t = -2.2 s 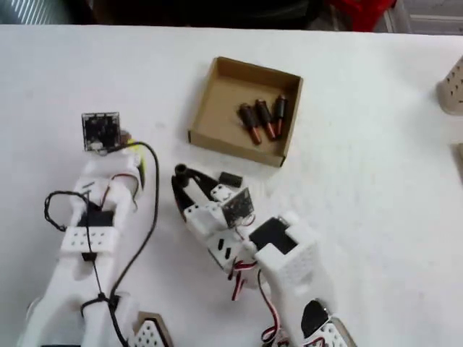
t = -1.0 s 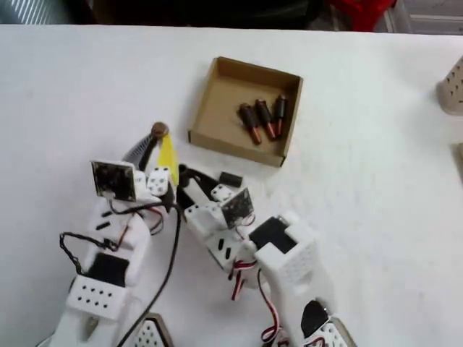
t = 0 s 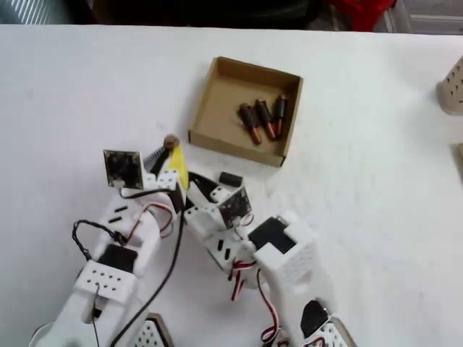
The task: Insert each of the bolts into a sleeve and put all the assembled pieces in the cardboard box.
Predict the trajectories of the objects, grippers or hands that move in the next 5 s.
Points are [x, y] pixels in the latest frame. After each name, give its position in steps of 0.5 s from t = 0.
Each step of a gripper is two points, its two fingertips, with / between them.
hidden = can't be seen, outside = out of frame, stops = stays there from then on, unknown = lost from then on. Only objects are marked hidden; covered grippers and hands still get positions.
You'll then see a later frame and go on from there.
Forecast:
copper bolt: [171, 145] [177, 159] [179, 165] [180, 172] [180, 172] [186, 171] [211, 153] [241, 116] [250, 107] [246, 120] hidden
black sleeve: hidden hidden [180, 175] [181, 176] [181, 176] [187, 174] [211, 154] [241, 115] [250, 98] hidden hidden
left gripper: [166, 146]/[177, 145] [171, 160]/[187, 161] [168, 166]/[206, 170] [149, 166]/[197, 167] [109, 152]/[158, 131] [95, 179]/[107, 173] [105, 201]/[117, 200] [112, 206]/[123, 205] [113, 207]/[124, 206] [114, 206]/[124, 205] [117, 202]/[127, 201]
right gripper: [174, 179]/[187, 171] [174, 181]/[186, 173] [174, 181]/[186, 173] [174, 181]/[187, 173] [174, 181]/[187, 173] [180, 179]/[193, 172] [204, 158]/[218, 151] [234, 118]/[249, 113] [243, 104]/[257, 101] [239, 115]/[253, 113] [234, 121]/[250, 118]

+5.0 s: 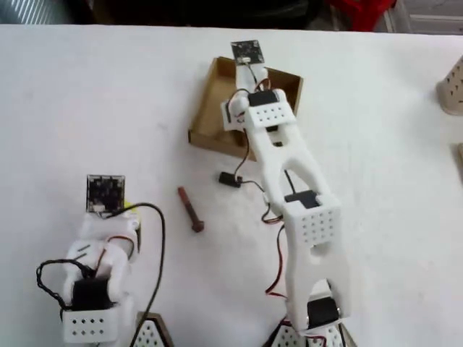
left gripper: [117, 202]/[127, 201] [117, 202]/[127, 200] [118, 203]/[127, 201] [118, 204]/[127, 202] [118, 204]/[127, 202] [118, 204]/[127, 202] [121, 211]/[131, 210] [122, 213]/[132, 212] [122, 213]/[132, 212] [131, 217]/[141, 218] [148, 221]/[158, 225]
right gripper: [234, 121]/[250, 118] [239, 114]/[255, 111] [234, 151]/[250, 143] [228, 189]/[245, 176] [226, 188]/[241, 174] [225, 187]/[238, 172] [227, 185]/[235, 173] [229, 182]/[237, 171] [247, 194]/[256, 184] [270, 203]/[281, 196] [293, 210]/[306, 206]

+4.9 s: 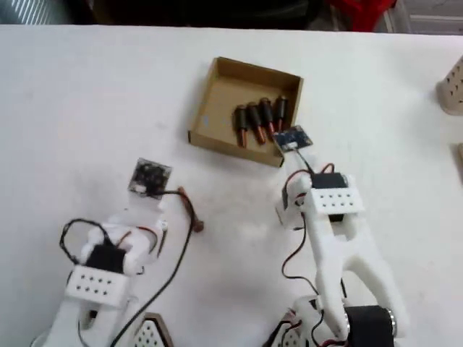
copper bolt: [191, 210] hidden hidden hidden hidden hidden hidden hidden [194, 183] [163, 174] [142, 174]
left gripper: [143, 222]/[153, 226] [167, 215]/[178, 222] [190, 208]/[203, 219] [205, 186]/[224, 205] [207, 176]/[218, 198] [212, 168]/[220, 191] [215, 167]/[221, 179] [215, 168]/[219, 179] [195, 168]/[205, 174] [161, 158]/[171, 161] [137, 159]/[149, 160]
right gripper: [292, 210]/[305, 206] [298, 210]/[311, 207] [304, 210]/[317, 208] [306, 210]/[319, 208] [306, 210]/[319, 208] [305, 210]/[318, 209] [305, 210]/[318, 209] [305, 210]/[318, 209] [305, 210]/[318, 209] [298, 212]/[311, 210] [258, 203]/[271, 197]

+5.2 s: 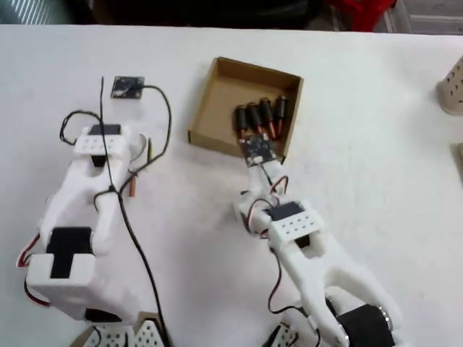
copper bolt: [133, 173] [124, 181] [124, 179] [123, 172] [130, 153] [143, 136] [156, 140] [162, 137] [163, 142] [166, 152] [172, 161]
black sleeve: hidden [208, 181] [183, 173] [180, 172] [179, 176] [177, 178] [177, 179] hidden hidden hidden [175, 178]
left gripper: [128, 159]/[140, 160] [119, 171]/[131, 172] [119, 170]/[130, 171] [117, 163]/[128, 164] [124, 148]/[136, 148] [137, 136]/[150, 134] [150, 141]/[163, 139] [156, 139]/[170, 136] [157, 143]/[171, 141] [160, 154]/[177, 152] [165, 164]/[190, 162]
right gripper: [242, 199]/[255, 192] [200, 186]/[216, 179] [176, 178]/[190, 169] [173, 177]/[187, 168] [171, 180]/[186, 171] [169, 183]/[183, 173] stops

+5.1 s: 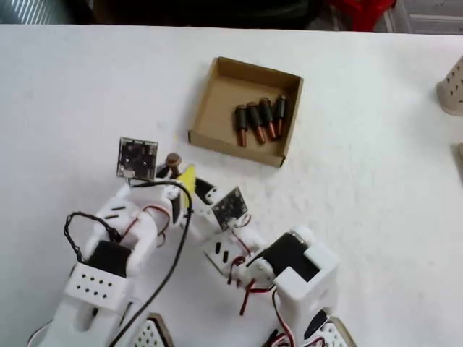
copper bolt: [173, 163] [175, 177] [189, 171] [206, 164] [241, 141] [249, 105] hidden hidden hidden hidden [273, 119]
black sleeve: [175, 178] [176, 180] [190, 175] [207, 168] [241, 144] [249, 102] hidden hidden hidden hidden [272, 111]
left gripper: [166, 166]/[193, 164] [144, 164]/[197, 168] [124, 179]/[159, 181] [108, 197]/[114, 197] [123, 209]/[133, 210] [119, 210]/[129, 210] [119, 211]/[129, 211] [119, 211]/[129, 211] [121, 214]/[131, 214] [123, 217]/[133, 217] [125, 219]/[135, 220]
right gripper: [169, 184]/[183, 175] [169, 184]/[183, 176] [182, 178]/[197, 170] [198, 170]/[214, 163] [232, 145]/[248, 142] [241, 103]/[256, 100] [252, 107]/[267, 105] [263, 112]/[277, 110] [280, 129]/[293, 128] [298, 149]/[311, 148] [310, 171]/[322, 170]

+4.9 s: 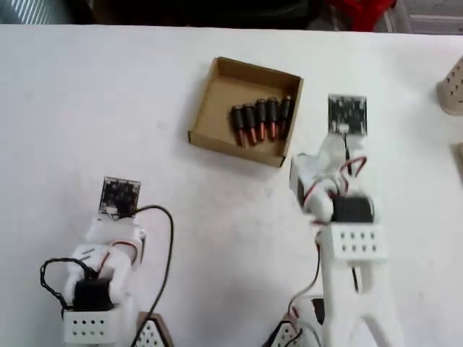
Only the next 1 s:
right gripper: [313, 166]/[325, 165] [298, 193]/[309, 193] [284, 221]/[293, 221]

